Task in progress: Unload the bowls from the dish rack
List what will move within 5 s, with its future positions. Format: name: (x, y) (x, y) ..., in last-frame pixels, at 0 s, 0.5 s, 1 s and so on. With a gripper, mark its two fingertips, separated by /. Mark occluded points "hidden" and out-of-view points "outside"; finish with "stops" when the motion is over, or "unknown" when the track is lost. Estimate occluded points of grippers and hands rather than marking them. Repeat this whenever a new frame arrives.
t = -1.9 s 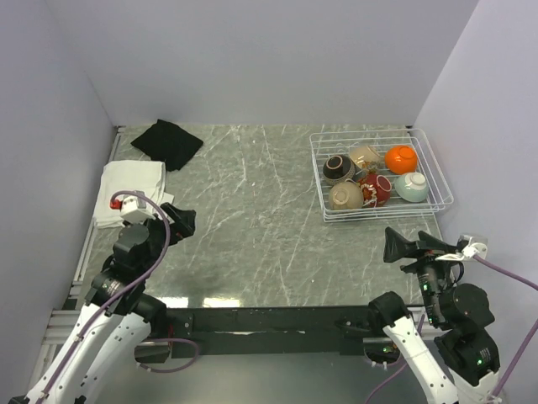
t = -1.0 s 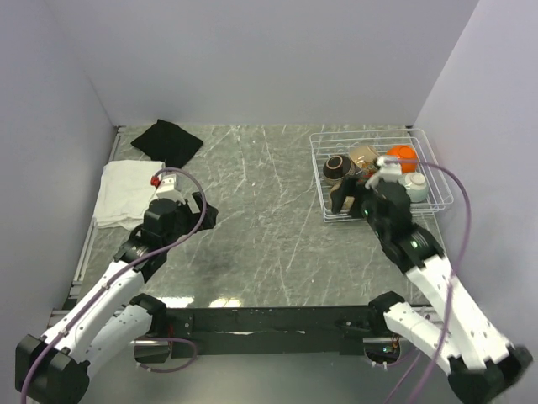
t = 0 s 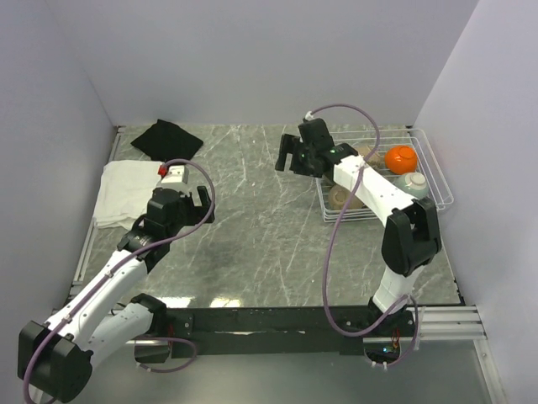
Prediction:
beige bowl with white interior: (364, 157) (364, 157) (363, 156) hidden (352, 154) (352, 154) (352, 154) (352, 154) hidden hidden hidden
white wire dish rack: (379, 174) (379, 174) (377, 173) (370, 170) stops
robot's right gripper: (277, 168)/(303, 172) (292, 163)/(319, 167) (291, 175)/(318, 179) (275, 162)/(301, 165) (333, 154)/(362, 158) (353, 167)/(381, 160) (347, 163)/(370, 149) (344, 165)/(365, 150) (345, 166)/(365, 149) stops

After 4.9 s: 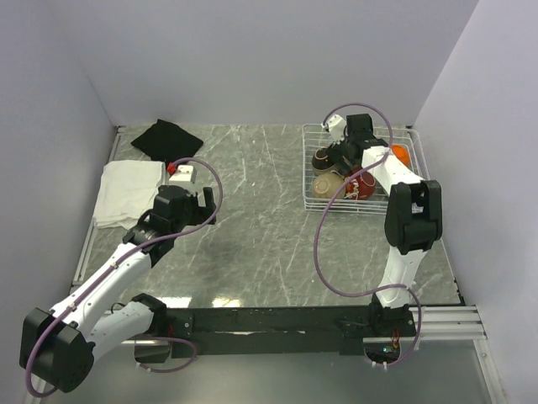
beige bowl with white interior: hidden (352, 154) (353, 154) (356, 155) (360, 154) (363, 153) (353, 154) (330, 160) (307, 165) (283, 171) (273, 178)
robot's left gripper: (186, 205)/(215, 206) (184, 207)/(213, 209) (184, 204)/(213, 206) (184, 204)/(213, 206) (184, 204)/(213, 205) (191, 198)/(219, 200) (212, 184)/(238, 184) (232, 175)/(255, 175) (248, 169)/(268, 168) (263, 170)/(279, 168) (270, 176)/(272, 176)
robot's right gripper: (348, 164)/(367, 145) (346, 162)/(362, 146) (346, 161)/(361, 147) (349, 157)/(367, 145) (353, 155)/(373, 145) (357, 152)/(378, 144) (345, 151)/(367, 143) (319, 158)/(340, 148) (293, 160)/(314, 152) (274, 167)/(293, 162) (271, 174)/(289, 171)

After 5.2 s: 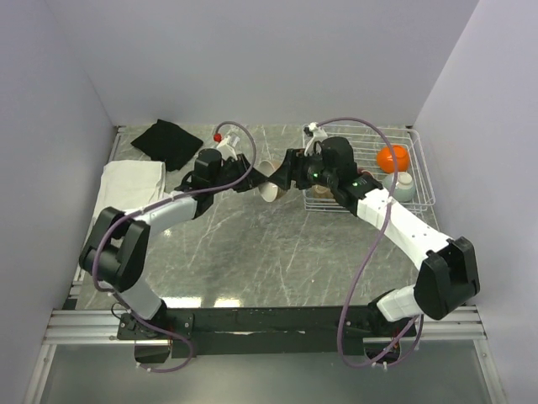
beige bowl with white interior: (270, 181) (249, 181) (227, 181) (219, 177) stops
robot's left gripper: (265, 180)/(268, 179) (237, 182)/(240, 182) (208, 180)/(210, 179) (202, 180)/(204, 179) (196, 186)/(213, 180) (181, 185)/(207, 178) (184, 207)/(212, 207) (184, 200)/(212, 200) stops
robot's right gripper: (270, 178)/(286, 176) (272, 185)/(293, 181) (285, 188)/(309, 184) (300, 195)/(326, 192) (303, 197)/(330, 195) (328, 173)/(355, 177) (342, 156)/(368, 166) (326, 152)/(347, 164) (325, 150)/(345, 163) (326, 139)/(348, 150) (323, 148)/(345, 157)

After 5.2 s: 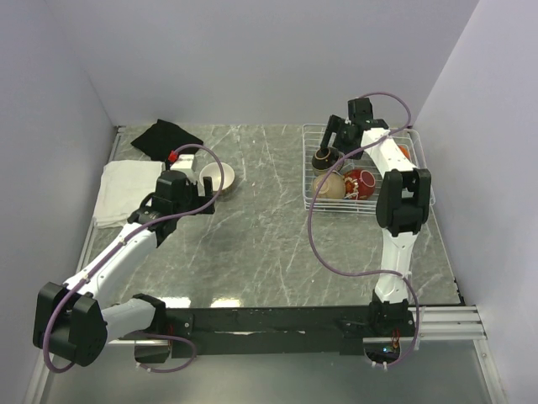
robot's right gripper: (322, 149)/(345, 157) (320, 149)/(342, 157) (318, 149)/(338, 159) (318, 149)/(335, 159) (317, 147)/(334, 157) (317, 148)/(334, 158) (316, 149)/(334, 158) (317, 150)/(333, 157) (316, 150)/(333, 157) (323, 140)/(342, 143) (317, 145)/(338, 141)

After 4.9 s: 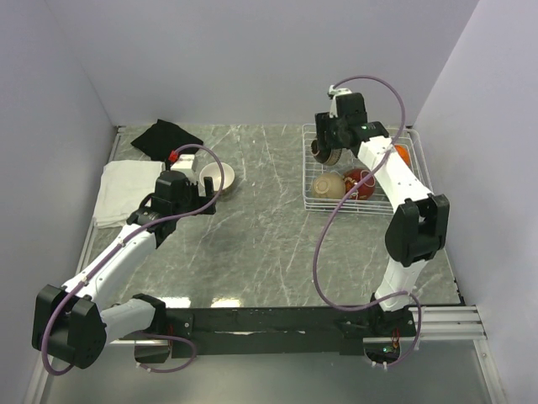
dark brown patterned bowl: (326, 150) (318, 151) hidden hidden (262, 199) (262, 199) (262, 203) (262, 207) (263, 214) stops
robot's left gripper: (187, 198)/(215, 199) (187, 199)/(215, 199) (187, 203)/(215, 202) (184, 196)/(210, 188) (204, 192)/(228, 183) (219, 203)/(243, 194) (221, 204)/(245, 193) (219, 200)/(244, 189) (229, 204)/(252, 196) (239, 219)/(256, 216) (248, 221)/(248, 221)
robot's right gripper: (319, 143)/(340, 140) (299, 145)/(320, 134) (270, 187)/(284, 169) (265, 212)/(275, 193) (254, 212)/(264, 195) (251, 213)/(259, 198) (251, 216)/(259, 202) (251, 220)/(258, 206) (252, 228)/(258, 214) (252, 229)/(257, 215) (250, 230)/(254, 219)

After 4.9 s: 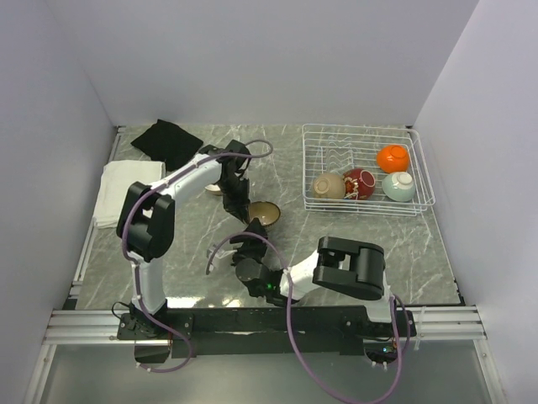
dark brown patterned bowl: (263, 215) (258, 209) (248, 187) (227, 170) (216, 170) (216, 173) stops
robot's left gripper: (247, 221)/(248, 221) (243, 215)/(243, 215) (232, 192)/(232, 192) (209, 174)/(210, 174) (200, 177)/(201, 177) (201, 180)/(207, 178) (197, 181)/(210, 175) (200, 178)/(201, 177) (197, 181)/(208, 176) (181, 184)/(206, 173) (175, 212)/(202, 206)
robot's right gripper: (251, 232)/(255, 218) (250, 232)/(258, 215) (253, 231)/(265, 212) (266, 239)/(286, 217) (292, 209)/(320, 200) (306, 209)/(333, 204) (310, 208)/(337, 204) (313, 206)/(341, 203) (323, 201)/(351, 202) (326, 180)/(352, 186) (324, 178)/(349, 189)

